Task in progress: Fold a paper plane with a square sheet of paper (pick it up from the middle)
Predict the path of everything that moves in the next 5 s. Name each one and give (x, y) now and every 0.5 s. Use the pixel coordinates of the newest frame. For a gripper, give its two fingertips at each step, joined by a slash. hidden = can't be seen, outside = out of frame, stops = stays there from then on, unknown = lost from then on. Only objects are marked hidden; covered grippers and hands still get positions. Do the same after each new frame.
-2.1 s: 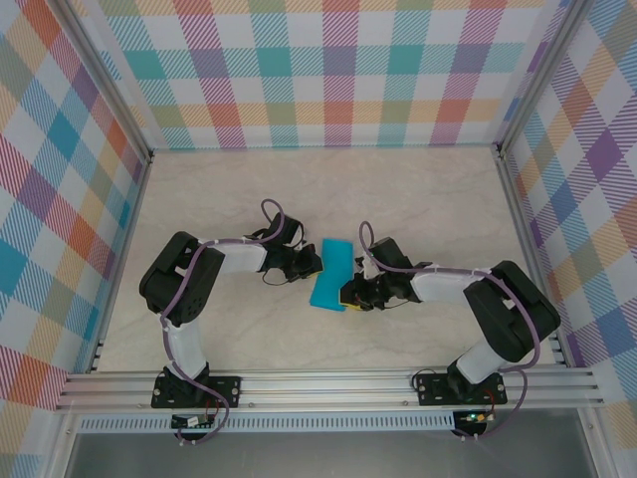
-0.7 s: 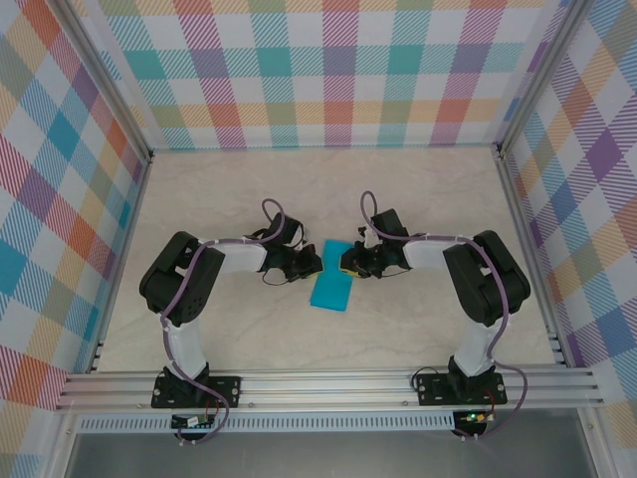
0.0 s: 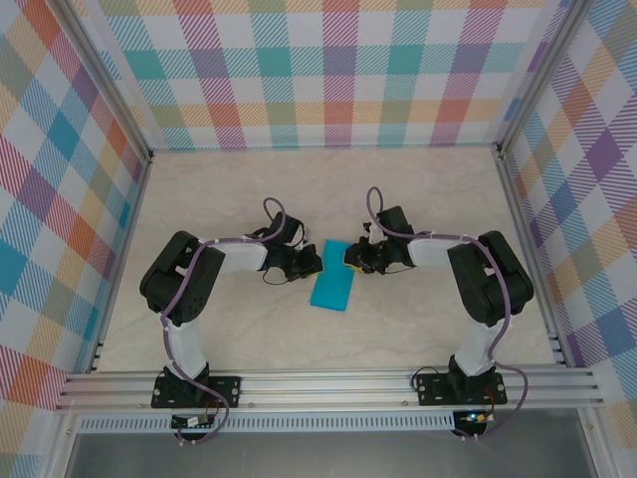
robot's right gripper: (343, 262)/(347, 264) (346, 262)/(350, 264) (344, 255)/(348, 258) (347, 253)/(351, 255) (350, 252)/(353, 255) (348, 243)/(352, 245) (350, 246)/(354, 249) (352, 242)/(355, 245) (353, 246)/(357, 248) (346, 263)/(350, 266) (339, 296)/(344, 298)

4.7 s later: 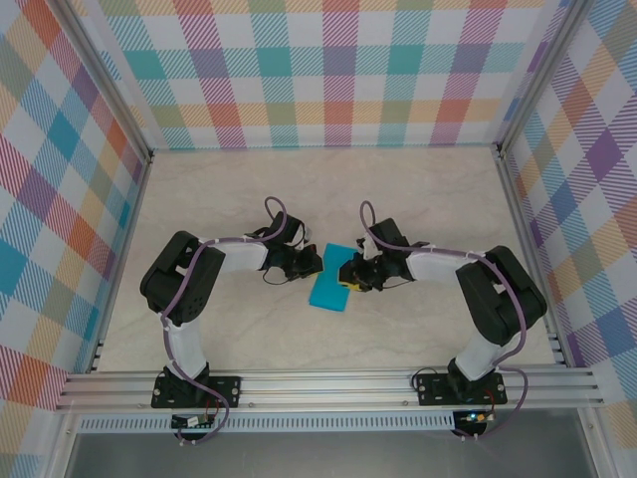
robot's right gripper: (339, 280)/(344, 283) (339, 296)/(344, 298) (333, 300)/(338, 302) (336, 308)/(340, 310) (343, 260)/(348, 263) (345, 248)/(349, 251) (348, 251)/(352, 254) (349, 245)/(353, 248) (350, 245)/(354, 248) (341, 262)/(346, 266) (343, 270)/(348, 273)

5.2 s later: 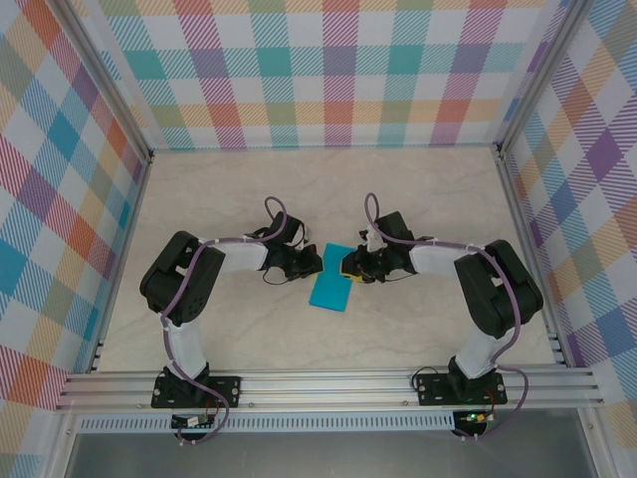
robot's left gripper: (322, 272)/(322, 272) (322, 271)/(322, 271) (320, 273)/(320, 273) (320, 273)/(320, 273) (319, 274)/(319, 274) (317, 275)/(317, 275) (310, 275)/(314, 274) (311, 273)/(320, 268) (310, 281)/(320, 276) (314, 281)/(322, 276) (317, 279)/(326, 273)
robot's right gripper: (340, 272)/(345, 275) (334, 296)/(340, 299) (335, 283)/(342, 287) (327, 266)/(335, 270) (337, 288)/(345, 292) (337, 293)/(344, 297) (341, 302)/(348, 305) (341, 296)/(349, 299) stops

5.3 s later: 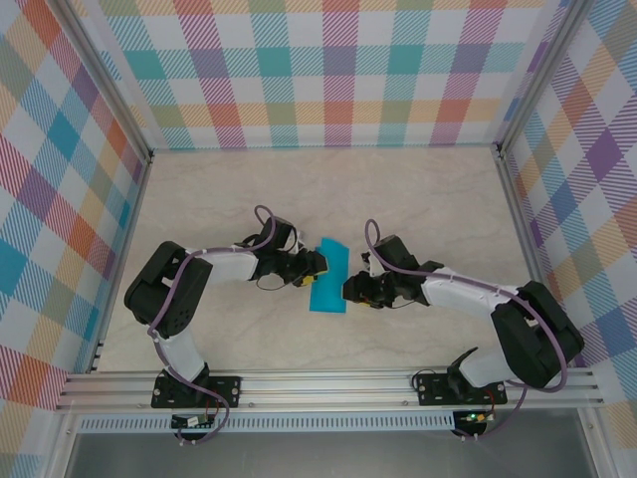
robot's left gripper: (319, 277)/(328, 271) (327, 264)/(336, 258) (323, 270)/(328, 266) (323, 269)/(328, 266) (323, 269)/(328, 266) (322, 269)/(327, 266) (305, 264)/(314, 259) (295, 268)/(305, 262) (301, 271)/(310, 267) (306, 272)/(314, 269) (313, 275)/(322, 272)
robot's right gripper: (343, 297)/(353, 300) (343, 298)/(355, 301) (318, 308)/(339, 300) (310, 312)/(331, 296) (317, 305)/(328, 297) (322, 300)/(326, 297) (330, 301)/(331, 300) (333, 290)/(336, 289) (341, 287)/(343, 286) stops

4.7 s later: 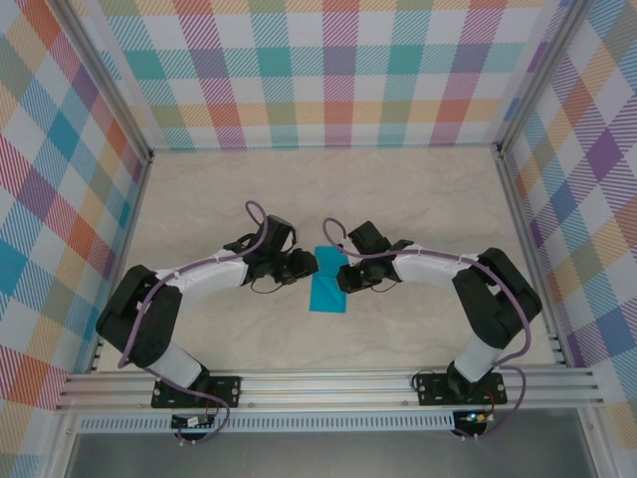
robot's left gripper: (310, 274)/(317, 270) (314, 276)/(323, 272) (314, 276)/(323, 272) (315, 277)/(322, 274) (322, 276)/(326, 273) (327, 274)/(330, 272) (330, 278)/(333, 276) (329, 282)/(333, 280) stops
robot's right gripper: (340, 284)/(343, 284) (342, 283)/(344, 282) (343, 284)/(345, 284) (344, 284)/(347, 283) (344, 284)/(347, 283) (344, 284)/(347, 283) (345, 283)/(347, 283) (345, 283)/(347, 283) (343, 284)/(349, 282) (340, 285)/(344, 285) (333, 297)/(336, 297)

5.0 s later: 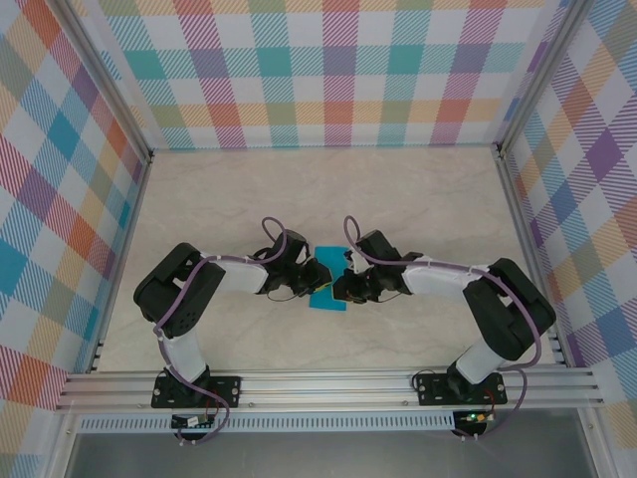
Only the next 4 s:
robot's right gripper: (333, 297)/(336, 298) (331, 296)/(334, 297) (335, 299)/(339, 300) (332, 295)/(335, 296) (334, 305)/(337, 306) (338, 308)/(341, 309) (339, 310)/(342, 311) (342, 309)/(345, 310) (333, 301)/(336, 302)

